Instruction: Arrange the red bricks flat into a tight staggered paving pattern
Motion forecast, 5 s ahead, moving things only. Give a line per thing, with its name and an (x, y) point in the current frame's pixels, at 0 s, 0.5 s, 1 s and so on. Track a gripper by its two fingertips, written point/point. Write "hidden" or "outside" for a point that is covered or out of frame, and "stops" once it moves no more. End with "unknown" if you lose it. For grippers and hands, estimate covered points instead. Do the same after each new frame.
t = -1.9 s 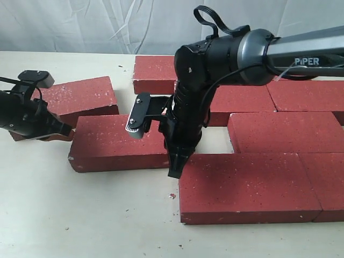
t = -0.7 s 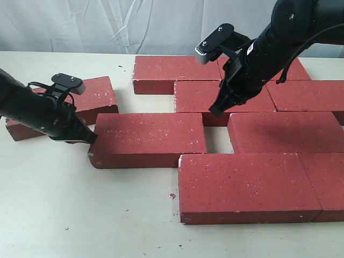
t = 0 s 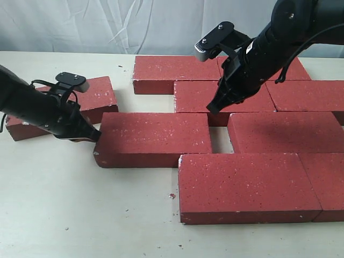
red brick: (154, 139) (172, 140) (178, 140) stops
robot's left gripper: (100, 139)/(101, 139) (116, 140)/(116, 140) (123, 140)/(123, 140) (126, 141)/(126, 141) (120, 139)/(120, 139) (68, 89)/(68, 89) outside (46, 50)/(46, 50) (99, 61)/(99, 61) (95, 78)/(96, 78) (90, 68)/(90, 68)
robot's right gripper: (218, 102)/(218, 102) (216, 101)/(216, 101) (215, 100)/(215, 100) (215, 100)/(215, 100) (214, 97)/(214, 97) (184, 90)/(184, 90) (156, 101)/(156, 101) (161, 105)/(161, 105) (162, 96)/(162, 96) (162, 93)/(162, 93) (162, 93)/(162, 93)

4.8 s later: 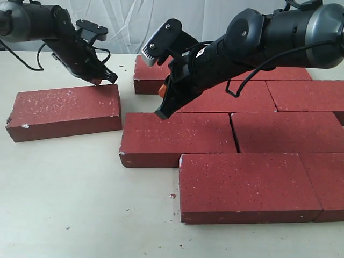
robot's left gripper: (101, 83)/(102, 83) (39, 70)/(39, 70) (36, 144)/(36, 144) (35, 144)/(35, 144) (34, 129)/(34, 129) (25, 108)/(25, 108) outside outside (16, 108)/(17, 108) (18, 107)/(18, 107) (18, 106)/(18, 106)
robot's right gripper: (162, 93)/(162, 93) (162, 94)/(162, 94) (162, 100)/(162, 100) (162, 100)/(162, 100) (162, 99)/(162, 99) (162, 99)/(162, 99) (161, 102)/(161, 102) (152, 96)/(152, 96) (162, 100)/(162, 100) (137, 110)/(137, 110) (101, 123)/(101, 123)

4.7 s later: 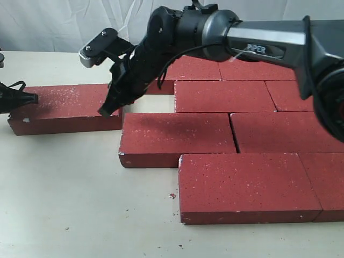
red brick with white chip: (67, 108) (67, 108) (74, 106) (73, 105) (73, 105) (74, 104) (75, 104) (76, 103) (76, 103) (78, 103) (81, 102)
robot's left gripper: (18, 107)/(18, 107) (18, 105)/(19, 105) (32, 96)/(32, 96) (24, 98)/(24, 98) (22, 102)/(22, 102) (30, 96)/(30, 96) (30, 95)/(30, 95) (29, 91)/(29, 91) (12, 92)/(12, 92) (29, 98)/(29, 98) (39, 93)/(39, 93)
robot's right gripper: (112, 104)/(112, 104) (94, 131)/(94, 131) (93, 124)/(93, 124) (97, 105)/(97, 105) (103, 124)/(103, 124) (101, 117)/(101, 117) (99, 110)/(99, 110) (99, 104)/(99, 104) (100, 122)/(100, 122) (99, 117)/(99, 117) (100, 106)/(100, 106)

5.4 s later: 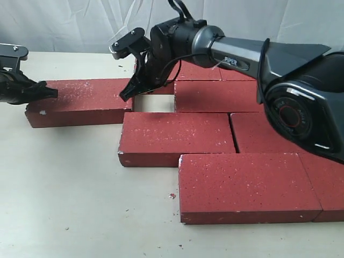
red brick with white chip: (81, 102) (81, 102) (81, 102) (81, 102) (79, 103) (77, 104) (77, 104) (78, 104) (86, 103) (94, 103) (106, 103)
robot's left gripper: (40, 93)/(40, 93) (40, 92)/(40, 92) (40, 92)/(41, 92) (41, 92)/(41, 92) (34, 90)/(34, 90) (19, 89)/(19, 89) (18, 97)/(18, 97) (33, 96)/(33, 96) (41, 94)/(41, 94) (47, 93)/(48, 93) (63, 93)/(63, 93)
robot's right gripper: (141, 90)/(141, 90) (137, 91)/(137, 91) (136, 99)/(136, 99) (134, 103)/(134, 103) (122, 102)/(122, 102) (142, 89)/(142, 89) (146, 93)/(146, 93) (145, 93)/(145, 93) (142, 93)/(142, 93) (157, 69)/(157, 69) (191, 77)/(191, 77)

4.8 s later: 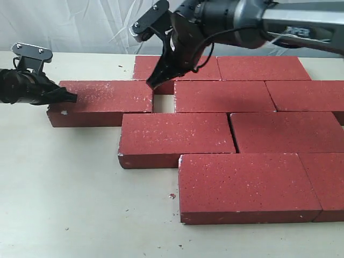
red brick with white chip: (101, 103) (114, 104) (124, 103) stops
robot's left gripper: (60, 93)/(60, 93) (71, 93)/(72, 93) (83, 91)/(83, 91) (83, 89)/(83, 89) (77, 89)/(77, 89) (64, 84)/(64, 84) (76, 63)/(76, 63) (55, 102)/(56, 102) outside outside outside
robot's right gripper: (175, 70)/(175, 70) (211, 72)/(211, 72) (214, 69)/(214, 69) (214, 69)/(214, 69) (214, 69)/(214, 69) (212, 70)/(212, 70) (201, 73)/(201, 73) (251, 73)/(251, 73) (318, 75)/(318, 75) outside outside

